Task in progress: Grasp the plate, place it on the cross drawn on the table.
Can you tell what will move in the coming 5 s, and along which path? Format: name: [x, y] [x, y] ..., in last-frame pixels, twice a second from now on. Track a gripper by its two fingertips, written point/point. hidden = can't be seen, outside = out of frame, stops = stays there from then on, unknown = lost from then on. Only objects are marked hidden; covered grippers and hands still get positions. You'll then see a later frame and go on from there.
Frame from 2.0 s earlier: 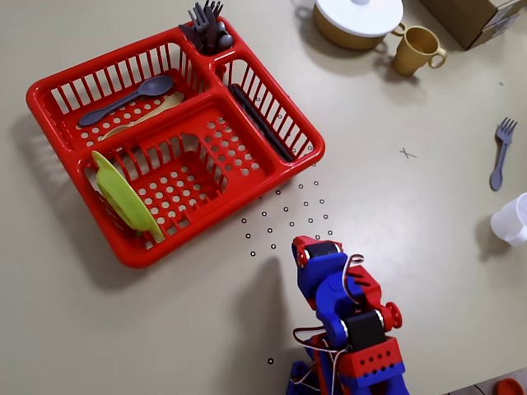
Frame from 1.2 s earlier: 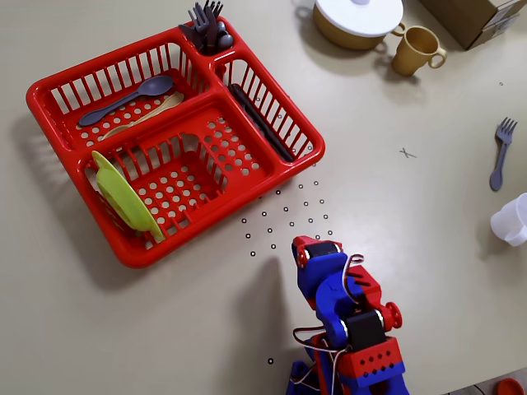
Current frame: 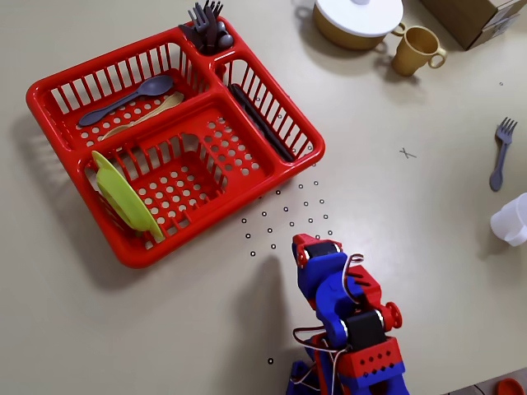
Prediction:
lime green plate: [126, 197] [126, 197] [126, 197] [126, 197] [126, 197] [126, 197] [126, 196] [127, 195] [126, 193] [120, 192] [116, 191]
red and blue gripper: [296, 239]/[295, 246] [267, 204]/[265, 225] [235, 176]/[237, 206] [189, 177]/[218, 198] [153, 189]/[194, 199] [125, 210]/[167, 205] [104, 225]/[144, 209] [112, 218]/[141, 206] [110, 211]/[137, 203] [113, 207]/[130, 203] [113, 205]/[125, 202]

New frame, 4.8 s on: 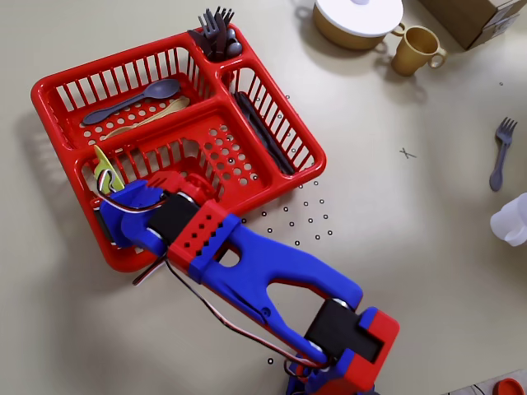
lime green plate: [118, 192] [114, 190] [96, 151] [139, 119] [234, 125] [328, 130] [407, 140] [422, 161] [422, 157] [419, 153] [420, 152]
red and blue gripper: [114, 206]/[127, 202] [111, 204]/[123, 202] [86, 169]/[100, 168] [130, 149]/[149, 151] [223, 150]/[240, 153] [316, 151]/[331, 154] [395, 152]/[407, 156] [413, 155]/[423, 159] [411, 154]/[423, 158] [399, 153]/[416, 157] [374, 155]/[397, 160]

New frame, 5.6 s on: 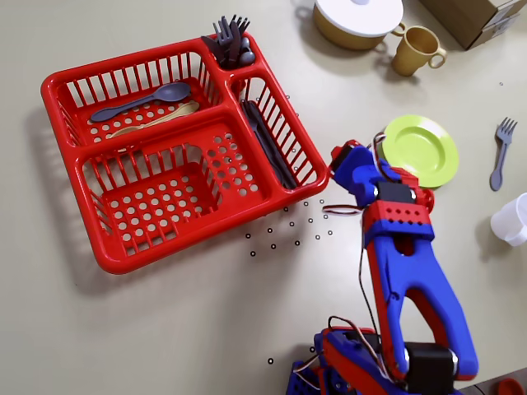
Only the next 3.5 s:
red and blue gripper: [344, 156]/[375, 163] [323, 136]/[348, 154] [317, 178]/[330, 192] [311, 219]/[311, 229] [306, 244]/[300, 251] [305, 242]/[300, 250] stops

